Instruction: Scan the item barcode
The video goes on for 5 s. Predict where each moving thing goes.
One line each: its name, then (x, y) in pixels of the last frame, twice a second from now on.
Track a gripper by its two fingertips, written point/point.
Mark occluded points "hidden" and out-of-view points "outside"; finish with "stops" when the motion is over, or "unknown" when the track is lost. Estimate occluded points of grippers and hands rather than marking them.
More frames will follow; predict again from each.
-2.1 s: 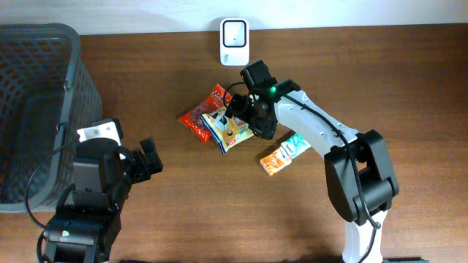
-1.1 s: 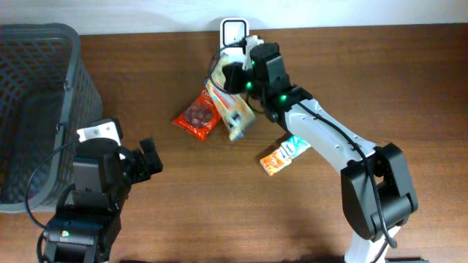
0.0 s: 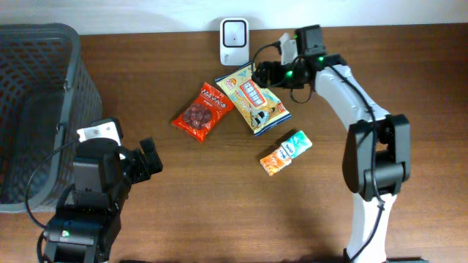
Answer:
yellow snack bag: (253, 98) (251, 96) (243, 63) (285, 50) (416, 92) (444, 119) (433, 118) (436, 114) (439, 110) stops
robot's right gripper: (252, 77)/(277, 78) (251, 92)/(251, 92) (239, 33)/(239, 33) (273, 36)/(273, 36) (451, 96)/(451, 97) (464, 121)/outside (431, 105)/(441, 122) (356, 76)/(375, 90) (285, 125)/(311, 135) (205, 104)/(232, 105) (203, 130)/(233, 129)

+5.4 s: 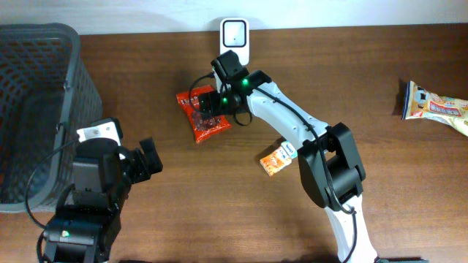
red candy bag: (203, 114) (215, 110) (229, 105) (238, 104) (237, 104) (233, 42) (247, 17) (318, 42) (419, 84) hidden (461, 99)
teal tissue pack: (296, 145) (296, 145) (296, 145) (296, 145) (296, 145) (296, 145) (296, 145) (296, 145) (296, 145) (296, 145) (297, 162)
robot's right gripper: (199, 110)/(228, 105) (202, 117)/(209, 115) (219, 109)/(221, 110) (222, 111)/(246, 111) (234, 106)/(242, 106) (236, 29)/(236, 28) (240, 18)/(240, 18) (393, 39)/(393, 39) (457, 84)/outside (335, 92)/(356, 109) (290, 157)/(306, 159)

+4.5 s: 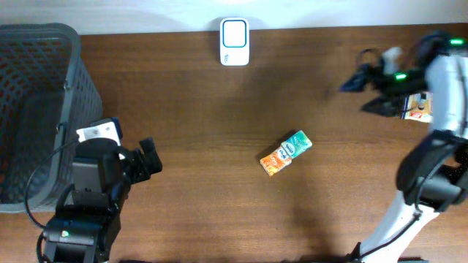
orange tissue pack: (276, 161) (270, 166) (268, 168) (268, 168) (257, 153) (259, 120) (258, 119) hidden (235, 26) (242, 25) (248, 18)
teal tissue pack: (296, 145) (297, 162) (297, 169) stops
robot's right gripper: (335, 92)/(356, 109) (290, 157)/(306, 159) (284, 135)/(308, 133) (262, 166)/(268, 156) (264, 164)/(265, 163) (257, 115)/(275, 119) (264, 119)/(264, 119) (272, 63)/(272, 63) (236, 28)/(236, 28) (245, 29)/(246, 29) (245, 15)/(245, 15)

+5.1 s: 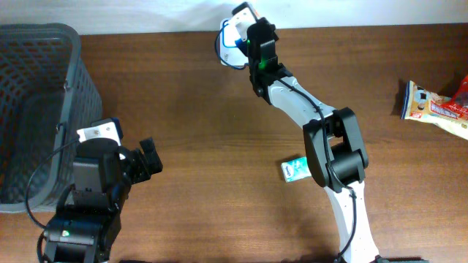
orange tissue pack: (249, 16) hidden (453, 122) (445, 134) (447, 135) (445, 140) stops
teal tissue pack: (297, 169) (297, 169) (297, 169) (297, 169) (296, 169) (291, 169) (289, 168) (292, 132) (294, 110) (292, 118) (289, 118)
robot's right gripper: (254, 14)/(254, 14) (443, 64)/(443, 64) (457, 86)/outside (338, 104)/(357, 120) (291, 176)/(314, 174) (282, 166)/(306, 167) (295, 188)/(295, 188) (282, 134)/(282, 134) (303, 79)/(306, 78) (304, 127)/(305, 127) (293, 117)/(303, 119)

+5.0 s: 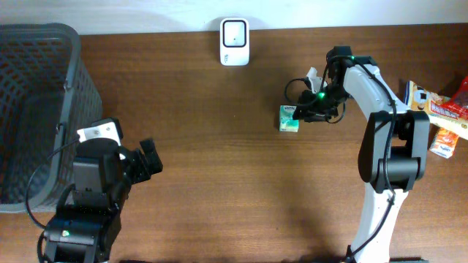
teal tissue pack: (289, 118) (285, 118) (274, 74) hidden hidden hidden (442, 101) stops
robot's right gripper: (293, 117)/(303, 119) (290, 117)/(291, 117) (250, 22)/(250, 22) (249, 23)/(250, 22) (295, 16)/(295, 16) (457, 94)/(464, 100) (445, 85)/outside (367, 131)/(412, 142) (336, 184)/(373, 197) (325, 156)/(361, 153) (324, 160)/(362, 153)

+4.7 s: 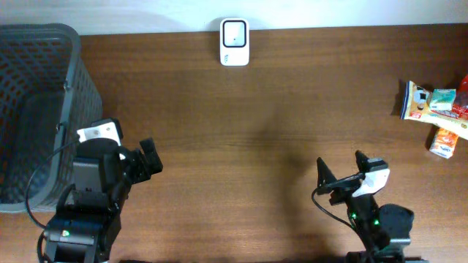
robot's left gripper: (105, 152)/(147, 138) (105, 152)/(147, 138) (105, 152)/(147, 138) (105, 152)/(147, 138) (120, 165)/(159, 158) (122, 159)/(163, 161) (113, 167)/(153, 164) stops
robot's right gripper: (320, 159)/(355, 152) (330, 159)/(368, 157) (334, 159)/(373, 158) stops

